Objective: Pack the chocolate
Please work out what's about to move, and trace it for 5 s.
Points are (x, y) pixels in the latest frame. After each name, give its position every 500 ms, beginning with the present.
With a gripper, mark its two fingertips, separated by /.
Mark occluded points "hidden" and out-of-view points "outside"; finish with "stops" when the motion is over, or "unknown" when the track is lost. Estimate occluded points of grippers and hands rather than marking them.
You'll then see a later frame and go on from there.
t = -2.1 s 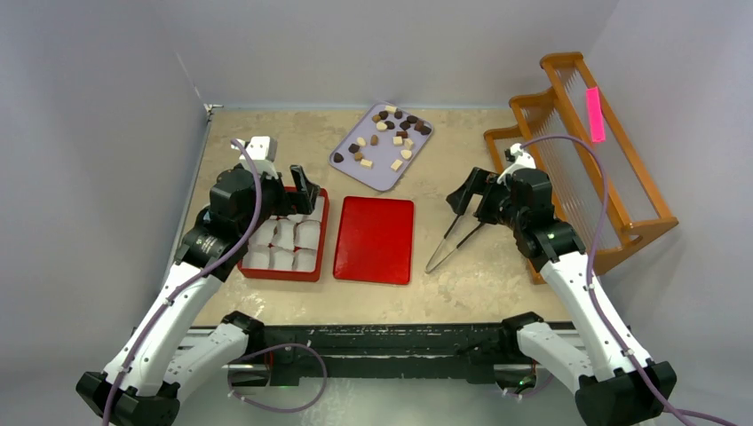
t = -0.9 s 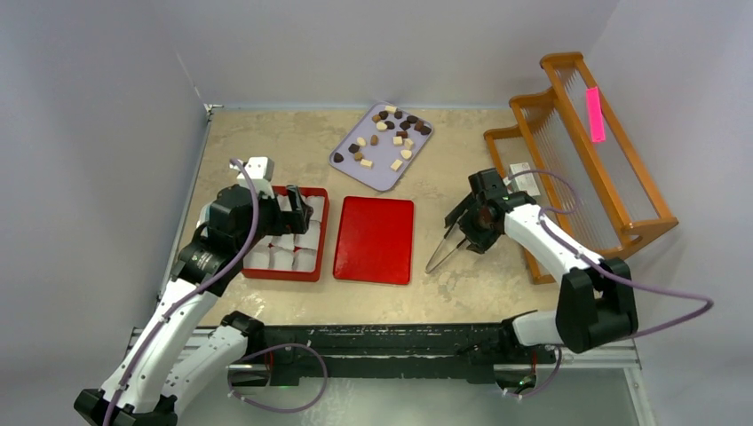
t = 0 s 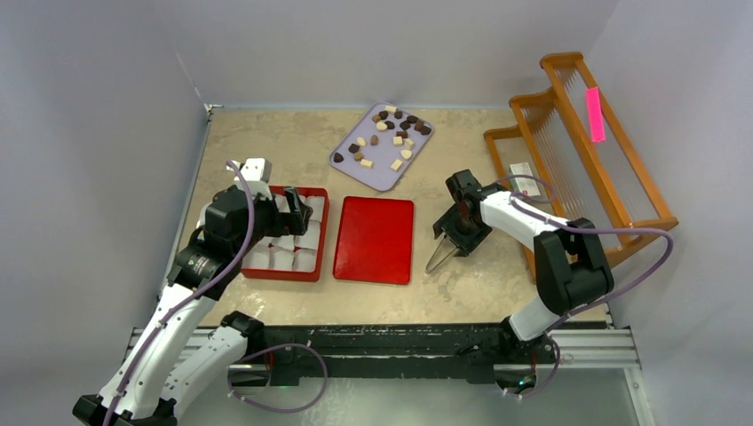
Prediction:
metal tongs with black tips: (453, 241) (452, 240) (450, 235) (446, 233) (444, 231) (444, 229) (442, 221) (428, 211) (408, 210) (400, 213) (393, 215)
robot's left gripper: (273, 207)/(310, 209) (273, 207)/(309, 209) (273, 207)/(309, 209) (273, 207)/(309, 209) (274, 207)/(310, 210) (275, 208)/(311, 210) (276, 208)/(311, 211) (316, 201)/(344, 199) (357, 194)/(376, 187) (348, 196)/(369, 187) (337, 205)/(360, 197)
robot's right gripper: (438, 239)/(455, 254) (439, 241)/(453, 253) (443, 237)/(454, 241) (435, 236)/(455, 239) (437, 237)/(454, 239) (437, 236)/(451, 237) (444, 233)/(455, 233) (422, 219)/(431, 216) (397, 232)/(404, 228) (390, 229)/(397, 225) (395, 222)/(403, 218)

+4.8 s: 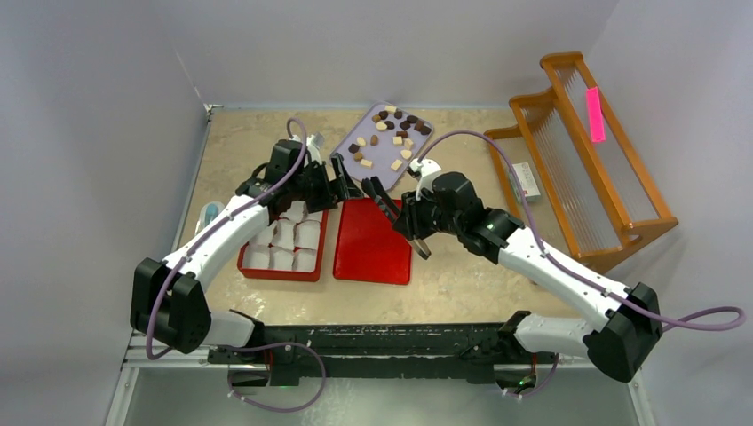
metal tongs with black tips: (394, 215) (392, 213) (386, 212) (384, 213) (388, 196) (395, 179) (410, 165) (406, 170) stops
robot's left gripper: (338, 203)/(361, 195) (340, 194)/(363, 185) (344, 199)/(365, 190) (339, 203)/(361, 195) (317, 191)/(347, 188) (290, 212)/(324, 214) (277, 209)/(313, 209) (275, 208)/(311, 208) (272, 207)/(308, 207) (271, 207)/(308, 206) (265, 206)/(303, 205)
robot's right gripper: (394, 225)/(402, 221) (391, 223)/(399, 218) (387, 221)/(396, 217) (387, 219)/(395, 214) (387, 205)/(397, 200) (398, 187)/(408, 183) (407, 175)/(418, 172) (405, 180)/(416, 176) (404, 185)/(416, 181) (406, 181)/(412, 178) (403, 182)/(410, 179)

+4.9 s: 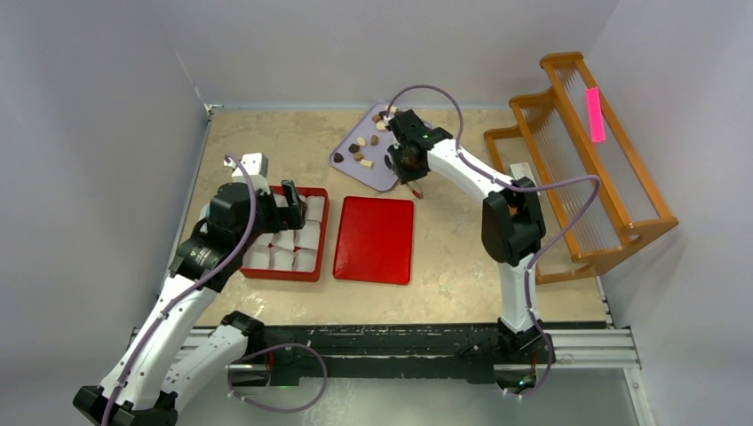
metal tongs with black tips: (404, 173) (392, 169) (358, 188) (333, 227) (332, 246) (333, 252) (335, 244) (375, 195) (398, 166) (391, 168) (386, 169)
robot's left gripper: (267, 206)/(304, 205) (251, 205)/(290, 200) (230, 204)/(270, 196) (225, 205)/(265, 194) (222, 205)/(262, 194) (221, 206)/(261, 194) (221, 206)/(262, 194) (229, 206)/(269, 196) (236, 205)/(276, 198) stops
robot's right gripper: (404, 181)/(410, 179) (393, 174)/(399, 171) (358, 193)/(364, 189) (333, 238)/(338, 233) (337, 258)/(342, 252) (336, 260)/(342, 253) (336, 254)/(342, 247) (373, 202)/(381, 197) (399, 173)/(408, 170) (391, 177)/(400, 173) (387, 177)/(396, 171)

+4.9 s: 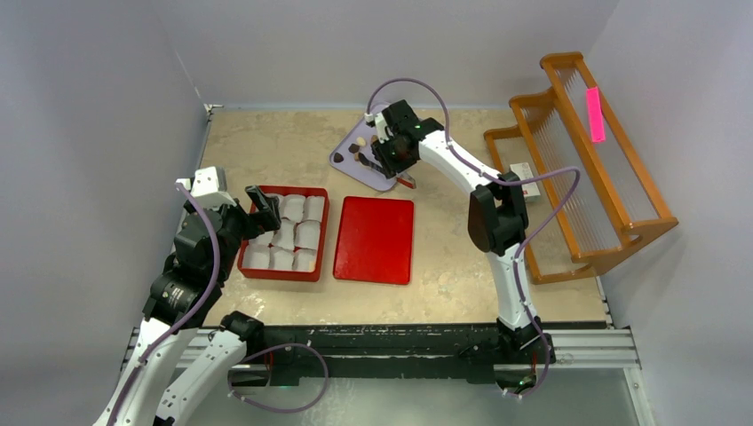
metal tongs with black tips: (386, 168) (386, 172) (385, 171) (383, 171) (381, 174) (380, 168) (366, 178) (331, 208) (312, 242) (313, 253) (315, 257)
white rectangular chocolate: (366, 162) hidden hidden hidden hidden hidden hidden hidden hidden hidden (289, 264)
robot's left gripper: (236, 205)/(275, 197) (236, 205)/(275, 197) (235, 205)/(275, 197) (234, 205)/(274, 197) (232, 205)/(272, 197) (232, 205)/(272, 196) (226, 206)/(266, 196) (215, 207)/(255, 195) (209, 209)/(248, 195) stops
robot's right gripper: (387, 176)/(397, 170) (389, 178)/(397, 172) (388, 177)/(393, 173) (384, 176)/(391, 170) (383, 181)/(389, 176) (383, 177)/(389, 173) (369, 188)/(374, 184) (334, 216)/(339, 211) (317, 249)/(322, 244) (318, 258)/(322, 252) (319, 264)/(324, 257)

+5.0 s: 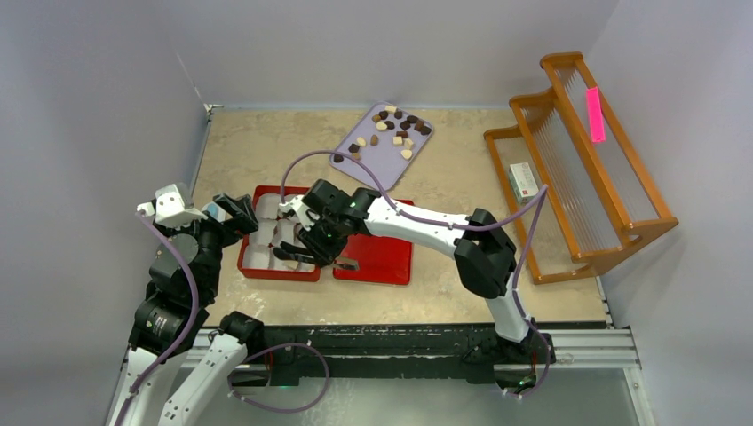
metal tongs with black tips: (315, 258) (318, 247) (349, 203) (372, 171) (375, 166) (373, 167) (372, 170) (375, 168) (339, 192) (309, 227) (292, 260)
robot's right gripper: (319, 264)/(324, 257) (314, 261)/(319, 254) (330, 225)/(336, 219) (376, 174)/(384, 170) (376, 173)/(385, 168) (373, 178)/(382, 173) (373, 178)/(380, 174) (377, 178)/(383, 175) (353, 183)/(359, 179) (308, 240)/(312, 234) (297, 266)/(301, 260)

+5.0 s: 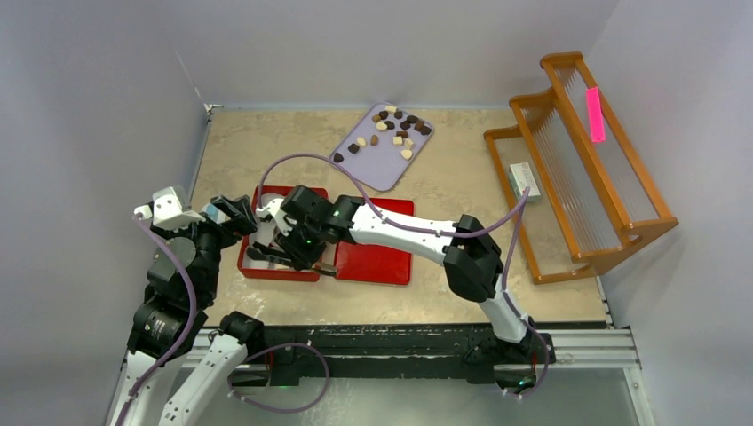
metal tongs with black tips: (292, 260) (290, 261) (291, 258) (306, 235) (346, 190) (375, 160) (402, 156) (415, 159) (414, 163) stops
robot's left gripper: (205, 210)/(245, 195) (205, 210)/(245, 195) (206, 210)/(245, 195) (210, 209)/(249, 196) (222, 205)/(262, 195) stops
robot's right gripper: (297, 266)/(301, 260) (294, 269)/(300, 261) (294, 269)/(299, 261) (305, 239)/(311, 232) (352, 195)/(358, 190) (372, 165)/(381, 161) (408, 160)/(417, 157) (415, 164)/(424, 161) (416, 173)/(426, 169) stops

